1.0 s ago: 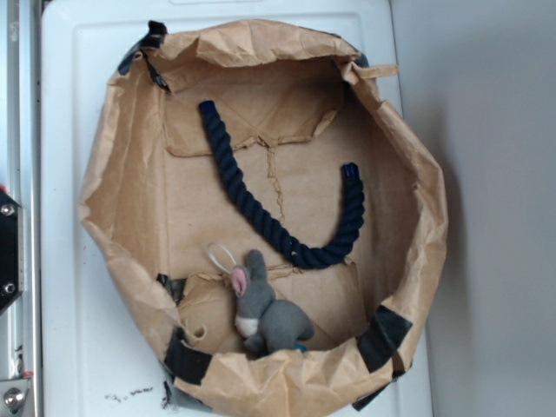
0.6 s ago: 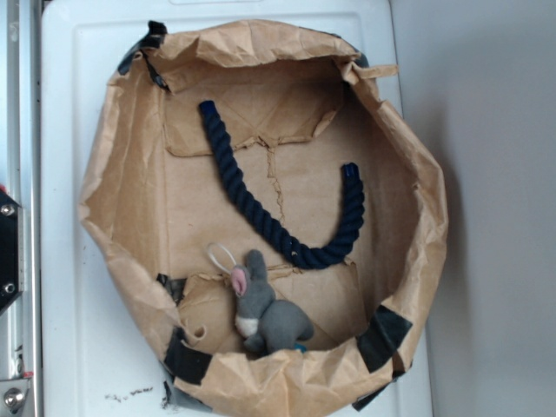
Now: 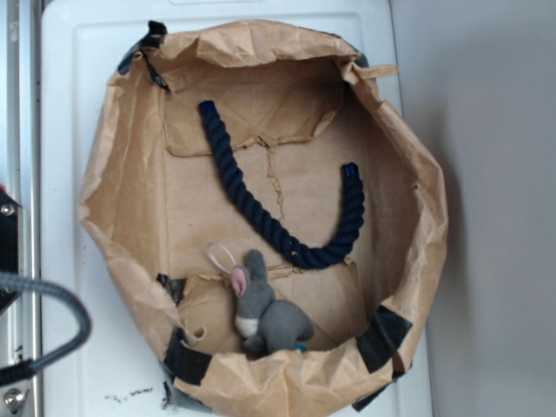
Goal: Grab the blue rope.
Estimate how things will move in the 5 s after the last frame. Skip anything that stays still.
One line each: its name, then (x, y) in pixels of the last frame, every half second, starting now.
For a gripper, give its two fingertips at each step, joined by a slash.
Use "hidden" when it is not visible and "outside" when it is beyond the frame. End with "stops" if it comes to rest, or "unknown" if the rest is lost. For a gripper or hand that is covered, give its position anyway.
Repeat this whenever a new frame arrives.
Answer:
black robot gripper: outside outside (269, 228)/(294, 143) (264, 226)/(288, 143) (252, 226)/(280, 148) (232, 228)/(267, 159) (245, 232)/(281, 168) (265, 237)/(304, 176) (275, 241)/(314, 181) (257, 235)/(294, 174) (225, 222)/(267, 156)

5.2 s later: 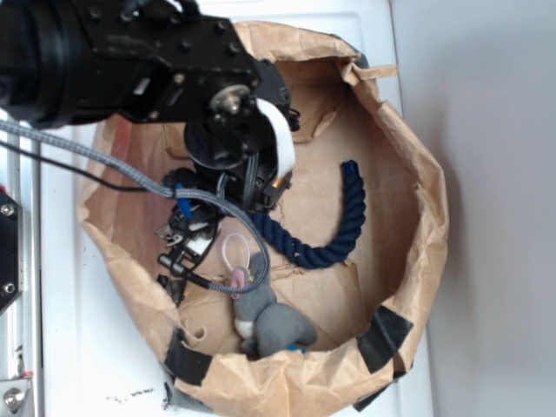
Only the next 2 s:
blue rope: (281, 212) (281, 212) (282, 212) (265, 206) (233, 196)
gray plush bunny: (268, 315) (270, 315) (279, 312) stops
black robot gripper: (213, 217)/(255, 149) (220, 229)/(257, 167) (235, 221)/(265, 177) (226, 204)/(243, 182) (198, 189)/(215, 168)

